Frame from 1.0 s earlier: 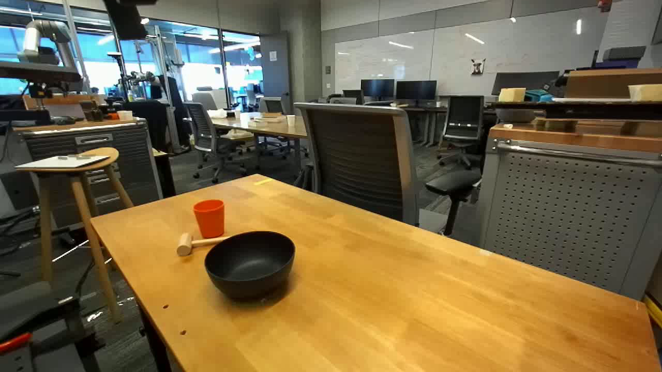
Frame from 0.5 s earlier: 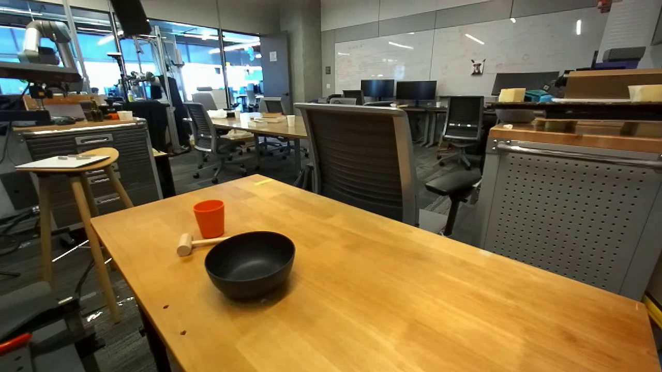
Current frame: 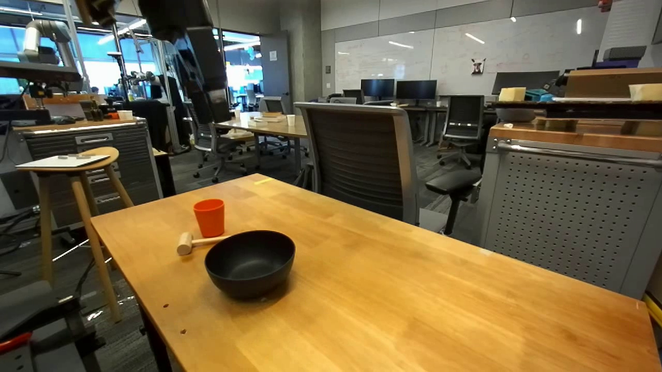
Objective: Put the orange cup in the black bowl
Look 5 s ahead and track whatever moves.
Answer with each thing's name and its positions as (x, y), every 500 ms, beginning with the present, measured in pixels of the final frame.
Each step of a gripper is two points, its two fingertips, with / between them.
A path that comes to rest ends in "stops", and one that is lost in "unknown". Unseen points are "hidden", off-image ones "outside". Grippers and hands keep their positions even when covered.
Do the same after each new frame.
orange cup: (210, 218) (210, 218) (210, 218) (210, 218) (210, 218) (219, 218) (247, 216) (274, 213) (263, 228) (248, 244) (236, 258)
gripper: (224, 120)/(208, 123) (238, 180)/(228, 174) (240, 211)/(230, 202) (232, 208)/(222, 199) (224, 224)/(218, 217) (206, 226)/(205, 225) (228, 207)/(227, 207) (281, 209)/(281, 208) (241, 245)/(241, 244) (233, 273)/(233, 269) (263, 236)/(250, 223)

